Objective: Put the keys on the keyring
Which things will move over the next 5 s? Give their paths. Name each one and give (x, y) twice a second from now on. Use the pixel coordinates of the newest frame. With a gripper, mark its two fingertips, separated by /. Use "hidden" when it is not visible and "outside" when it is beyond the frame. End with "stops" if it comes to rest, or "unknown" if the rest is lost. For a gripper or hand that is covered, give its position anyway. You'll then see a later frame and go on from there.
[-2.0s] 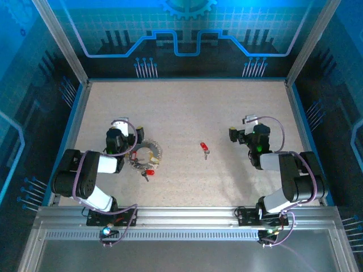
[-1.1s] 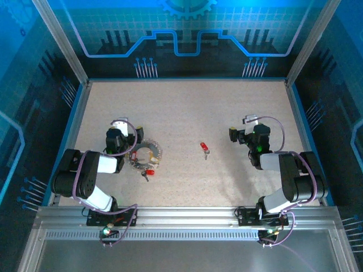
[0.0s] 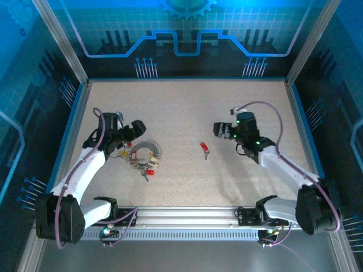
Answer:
large metal keyring with tagged keys: (144, 155) (144, 155) (144, 155) (144, 156) (143, 160) (142, 161) (142, 161) (142, 161) (145, 160) (152, 159) (154, 159)
robot's left gripper: (127, 137)/(143, 127) (140, 144)/(157, 138) (119, 141)/(136, 131) (124, 153)/(139, 141) (132, 159)/(144, 145) (124, 163)/(138, 149) (124, 166)/(138, 152) (125, 165)/(141, 154) (129, 163)/(144, 156) (135, 145)/(149, 138) (129, 139)/(143, 131)
robot's right gripper: (218, 125)/(235, 124) (199, 137)/(206, 135) (158, 146)/(160, 139) (155, 154)/(156, 147) (162, 170)/(163, 165) (163, 161)/(165, 152) (156, 151)/(158, 143) (159, 159)/(159, 154) (165, 156)/(165, 149) (161, 150)/(158, 144) (172, 153)/(169, 148)

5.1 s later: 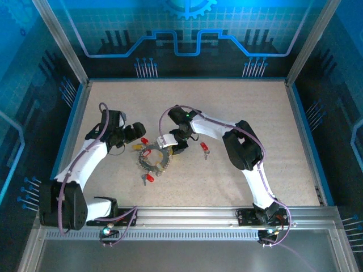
large metal keyring with tagged keys: (154, 159) (153, 160) (156, 158) (160, 158) (166, 159) (171, 160) (173, 160) stops
robot's left gripper: (128, 139)/(143, 131) (124, 141)/(138, 135) (138, 135)/(148, 138) (156, 138)/(160, 143) (166, 147)/(169, 154) (165, 144)/(168, 151) (168, 145)/(170, 150) (169, 149)/(169, 149) (170, 150)/(170, 150) (171, 154)/(171, 155) (172, 154)/(173, 154)
robot's right gripper: (171, 153)/(169, 148) (170, 154)/(169, 152) (170, 154)/(170, 154) (170, 143)/(170, 143) (170, 144)/(170, 144) (171, 148)/(171, 148) (170, 148)/(170, 148) (170, 150)/(169, 145) (176, 153)/(175, 145) (200, 139)/(207, 135) (204, 144)/(211, 143)

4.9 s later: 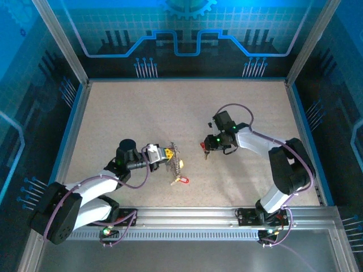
robot's right gripper: (207, 146)/(212, 146) (203, 149)/(209, 149) (208, 149)/(213, 149) (205, 146)/(214, 148) (202, 148)/(209, 149) (204, 150)/(210, 150) (203, 151)/(208, 150) (204, 151)/(209, 149) (204, 152)/(209, 151) stops

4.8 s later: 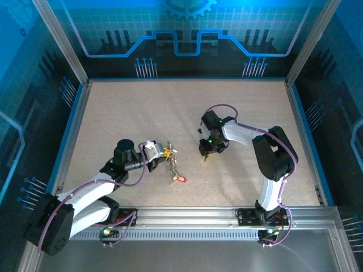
key with red tag: (206, 153) (206, 153) (205, 153) (205, 153) (204, 153) (200, 153) (196, 152) (187, 152) (181, 153) (179, 152) (179, 151)
robot's right gripper: (203, 153)/(208, 152) (204, 152)/(209, 150) (205, 153)/(210, 152) (205, 153)/(208, 152) (203, 153)/(205, 153) (202, 154)/(203, 154) (199, 150)/(199, 150) (188, 149)/(188, 149) (181, 151)/(181, 151) (177, 149)/(177, 149) (178, 147)/(178, 147)

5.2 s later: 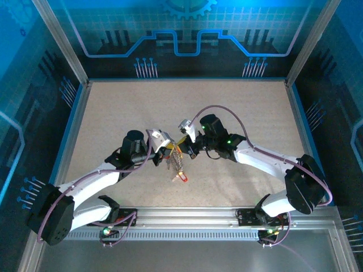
large metal keyring with tagged keys: (177, 159) (177, 159) (178, 159) (178, 158) (178, 158) (179, 158) (183, 159) stops
key with red tag: (179, 150) (179, 149) (176, 150) (176, 150) (178, 151) (180, 151) (183, 152) (185, 152) (186, 152) (187, 151) (188, 155)
robot's left gripper: (173, 147)/(174, 147) (174, 146)/(174, 147) (175, 146)/(175, 146) (175, 144)/(176, 145) (176, 145)/(176, 146) (177, 146)/(178, 147) (181, 148)/(181, 149) (184, 148)/(184, 148) (184, 149)/(184, 149) stops
robot's right gripper: (177, 145)/(177, 145) (178, 143)/(178, 143) (177, 145)/(177, 145) (180, 143)/(180, 143) (182, 145)/(183, 144) (185, 145)/(187, 142) (187, 154)/(188, 149) (187, 153)/(188, 147) (188, 151)/(189, 144) (187, 152)/(187, 148) (186, 151)/(186, 150)

